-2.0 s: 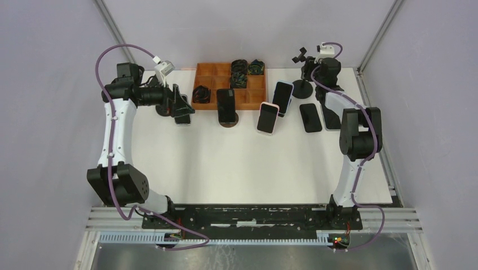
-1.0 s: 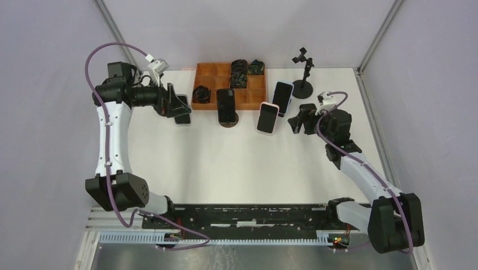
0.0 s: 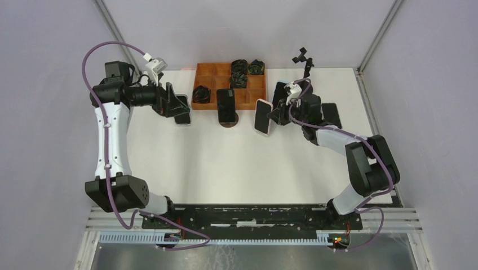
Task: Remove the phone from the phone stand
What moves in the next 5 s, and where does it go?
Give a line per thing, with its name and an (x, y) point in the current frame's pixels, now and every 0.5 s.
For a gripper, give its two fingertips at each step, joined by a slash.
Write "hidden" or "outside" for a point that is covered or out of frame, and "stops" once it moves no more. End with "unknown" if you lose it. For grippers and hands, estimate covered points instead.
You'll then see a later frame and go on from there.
pink-cased phone: (263, 116) (261, 118) (260, 118) (259, 115) (280, 124) (291, 149) stops
robot's left gripper: (178, 102)/(189, 109) (178, 101)/(189, 108) (178, 101)/(189, 108) (178, 101)/(189, 108) (177, 98)/(189, 106) (177, 95)/(188, 103) (177, 95)/(188, 103) (177, 96)/(188, 104) (178, 95)/(189, 103) (172, 93)/(183, 100) (158, 90)/(174, 95)
robot's right gripper: (268, 115)/(269, 114) (263, 116)/(269, 113) (262, 112)/(264, 112) (256, 103)/(257, 102) (279, 115)/(281, 114) (292, 141)/(294, 140) (289, 137)/(292, 137) (287, 145)/(296, 144) (289, 149)/(302, 147) (284, 114)/(304, 110) (252, 105)/(270, 96)

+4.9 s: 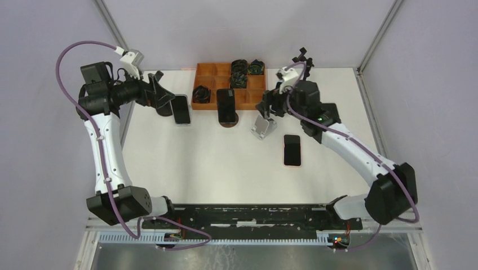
black phone: (226, 105) (226, 105) (226, 105) (220, 106) (220, 102) (230, 95) (299, 130) (314, 154) (312, 153) (316, 154) (318, 154)
robot's left gripper: (158, 89)/(174, 94) (157, 97)/(173, 101) (160, 102)/(175, 106) (161, 104)/(175, 107) (162, 105)/(176, 108) (162, 105)/(176, 108) (161, 103)/(175, 106) stops
robot's right gripper: (257, 105)/(275, 96) (234, 103)/(249, 94) (219, 103)/(230, 94) (218, 100)/(219, 98) (217, 95)/(219, 94) (225, 87)/(226, 85) (301, 132)/(304, 132) (311, 145)/(313, 145) (307, 144)/(309, 144) (305, 142)/(319, 143) (310, 135)/(330, 137)

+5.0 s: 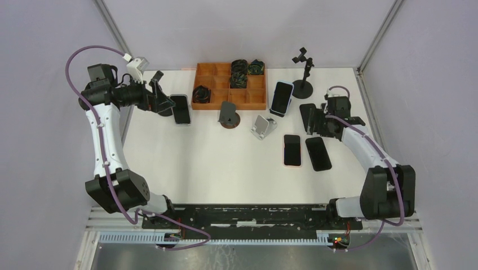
light-blue-cased phone: (282, 98) (282, 98) (281, 98) (279, 97) (277, 95) (283, 90) (312, 119) (328, 136) (339, 147) stops
robot's right gripper: (310, 131)/(330, 134) (291, 93)/(309, 93) (280, 95)/(295, 92) (281, 87)/(287, 86) (282, 84)/(282, 84) (290, 76)/(290, 76) (323, 108)/(323, 108) (341, 121)/(341, 121) (338, 131)/(338, 131) stops

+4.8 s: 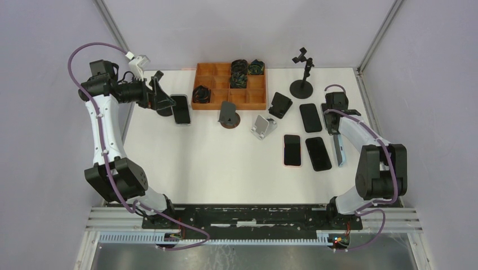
robot's left gripper: (163, 99)/(175, 102) (163, 99)/(175, 102) (163, 99)/(175, 102) (163, 99)/(175, 102) (162, 98)/(174, 102) (158, 96)/(171, 100) (147, 102)/(162, 102) (153, 115)/(165, 116) (159, 119)/(168, 120) (168, 114)/(178, 114) (180, 112)/(183, 113)
robot's right gripper: (339, 132)/(340, 132) (340, 137)/(348, 137) (338, 139)/(352, 138) (337, 140)/(355, 140) (328, 109)/(350, 112) (230, 83)/(248, 76) (188, 103)/(202, 91) (181, 111)/(191, 101) (187, 118)/(197, 106) (199, 114)/(209, 96) (211, 135)/(219, 118)

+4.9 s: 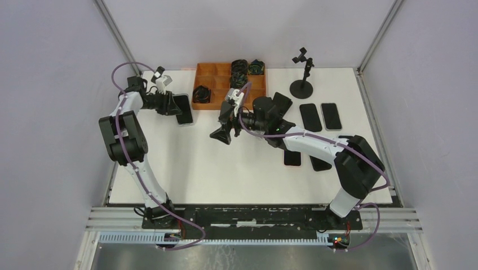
clear-cased black phone: (182, 109) (191, 121) (198, 130) (204, 137) (202, 133) (213, 136) (246, 155) (264, 170) (264, 167) (266, 165) (267, 163)
robot's left gripper: (179, 111)/(183, 112) (186, 120)/(186, 120) (200, 141)/(200, 141) (193, 133)/(199, 144) (178, 117)/(187, 129) (176, 118)/(187, 127) (167, 109)/(182, 116) (167, 109)/(182, 115) (168, 110)/(183, 116) (168, 110)/(183, 115) (157, 102)/(175, 105)
robot's right gripper: (211, 135)/(219, 118) (213, 131)/(222, 115) (216, 135)/(225, 121) (208, 135)/(216, 123) (202, 129)/(203, 128) (204, 120)/(205, 118) (251, 159)/(252, 158) (262, 160)/(263, 159) (264, 156)/(266, 155) (270, 145)/(276, 144) (278, 129)/(295, 125)

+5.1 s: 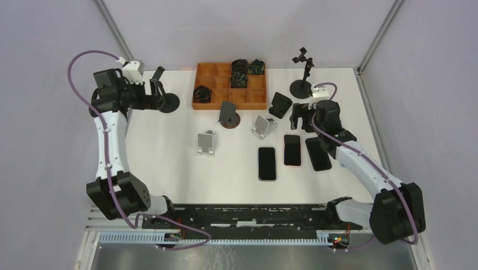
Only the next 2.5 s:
robot's left gripper: (146, 99)/(165, 100) (168, 130)/(184, 130) (172, 127)/(188, 128) (178, 131)/(196, 134) (174, 126)/(193, 127) (174, 126)/(192, 127)
robot's right gripper: (291, 118)/(312, 115) (320, 132)/(342, 133) (331, 138)/(353, 143) (323, 128)/(346, 130) (328, 129)/(351, 132) (327, 129)/(350, 132)

